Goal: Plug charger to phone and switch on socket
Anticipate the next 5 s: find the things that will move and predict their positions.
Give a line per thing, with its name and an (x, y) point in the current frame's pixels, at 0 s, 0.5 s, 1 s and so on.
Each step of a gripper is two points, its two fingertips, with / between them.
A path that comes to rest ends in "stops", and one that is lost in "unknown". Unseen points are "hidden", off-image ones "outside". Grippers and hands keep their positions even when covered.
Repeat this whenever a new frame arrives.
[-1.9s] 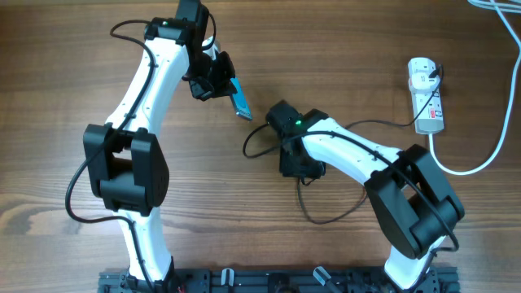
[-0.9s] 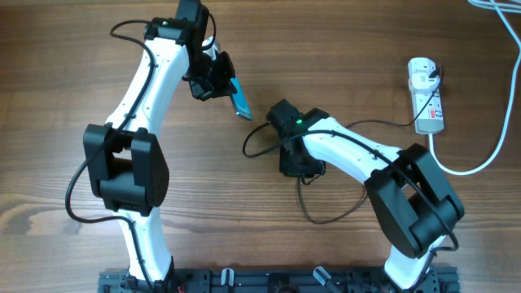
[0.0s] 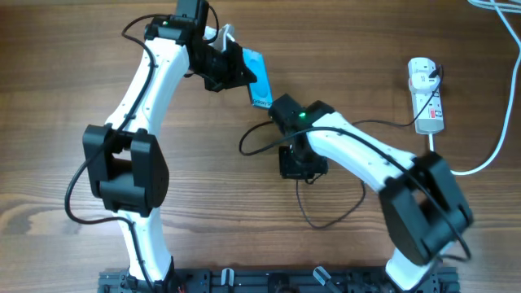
blue-screen smartphone: (257, 78) (267, 50) (287, 68) (294, 71) (300, 75) (304, 77) (304, 78) (302, 78) (291, 75) (281, 72) (269, 77)
black charger cable: (355, 164) (347, 158) (349, 153) (349, 150) (349, 148) (349, 147) (349, 148) (349, 148) (347, 146) (345, 145) (342, 146)
robot's left gripper: (255, 79)/(255, 79) (263, 55)/(263, 55) (282, 72)/(283, 72) (285, 74)/(286, 74) (297, 81)/(297, 81) (298, 81)/(298, 81) (298, 82)/(298, 82) (297, 82)/(297, 82) (294, 81)/(295, 81) (291, 83)/(292, 83) (263, 80)/(264, 80)
robot's right gripper: (296, 177)/(297, 177) (278, 163)/(279, 163) (293, 155)/(294, 155) (295, 145)/(295, 145) (295, 145)/(295, 144) (296, 144)/(296, 143) (296, 145)/(297, 144) (295, 143)/(295, 143) (296, 140)/(296, 140) (290, 137)/(313, 135) (274, 150)/(315, 147)

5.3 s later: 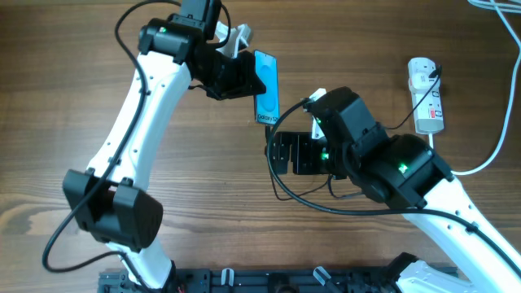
blue-screen smartphone: (266, 88) (264, 105) (264, 115) (267, 122) (281, 124) (288, 130) (290, 132) (290, 133) (288, 133) stops
black charger cable: (341, 149) (340, 154) (340, 157) (341, 159) (345, 160) stops
robot's left gripper: (262, 91)/(263, 91) (261, 104)/(262, 104) (261, 116)/(261, 116) (265, 124)/(265, 124) (279, 126)/(279, 126) (287, 132)/(287, 132) (287, 133)/(287, 133) (288, 135)/(289, 135) (284, 136)/(287, 135) (276, 137)/(284, 136) (272, 138)/(282, 137)
robot's right gripper: (267, 150)/(309, 150) (268, 150)/(309, 150) (270, 149)/(312, 152) (303, 142)/(345, 153) (302, 142)/(344, 153) (300, 141)/(342, 152) (300, 141)/(342, 153) (300, 141)/(342, 153) (300, 143)/(343, 154) (302, 145)/(344, 157) (303, 148)/(345, 159)

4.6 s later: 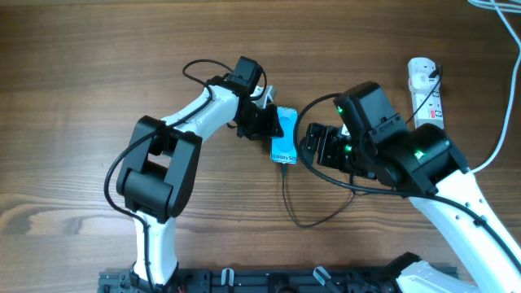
robot's left gripper: (275, 137)/(283, 136) (272, 138)/(282, 137) (244, 135)/(276, 127) (198, 80)/(240, 74) stops
robot's right gripper: (302, 146)/(344, 157) (303, 148)/(346, 159) (319, 147)/(363, 158) (419, 89)/(460, 114) (474, 80)/(505, 113) (463, 82)/(491, 111) (452, 86)/(482, 111) (439, 93)/(468, 117) (437, 92)/(464, 116) (434, 96)/(460, 120) (429, 117)/(456, 144)

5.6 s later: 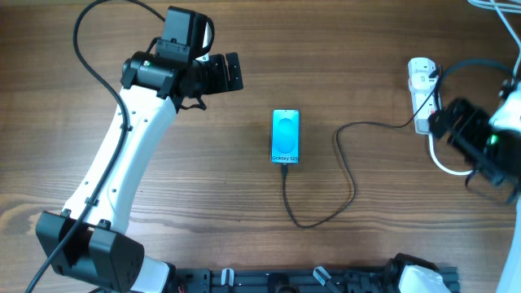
robot's right gripper: (430, 120)/(469, 151) (428, 130)/(464, 164) (429, 123)/(466, 157) (396, 115)/(443, 127) (380, 140)/(423, 139) (379, 145)/(421, 143) (380, 145)/(422, 144) (377, 149)/(421, 149) stops

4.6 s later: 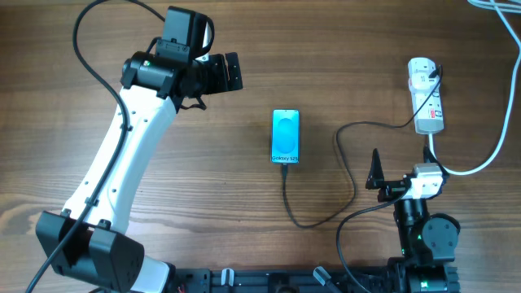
robot's left gripper: (196, 81)/(237, 74) (196, 81)/(237, 74) (196, 81)/(237, 74) (188, 100)/(230, 94) (182, 134)/(223, 128) (186, 153)/(225, 148) (189, 156)/(226, 158) (190, 162)/(226, 171) (181, 158)/(219, 169) (168, 154)/(208, 163) (149, 155)/(190, 157)

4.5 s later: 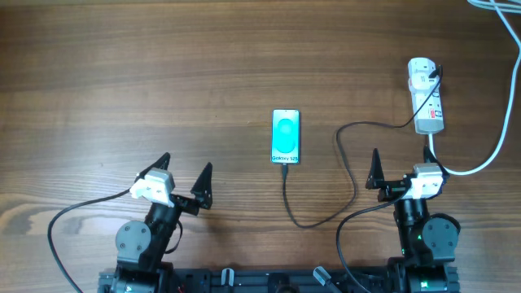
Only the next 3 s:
robot's left gripper: (168, 154)/(208, 163) (149, 155)/(190, 157) (147, 154)/(190, 157) (137, 155)/(182, 156) stops

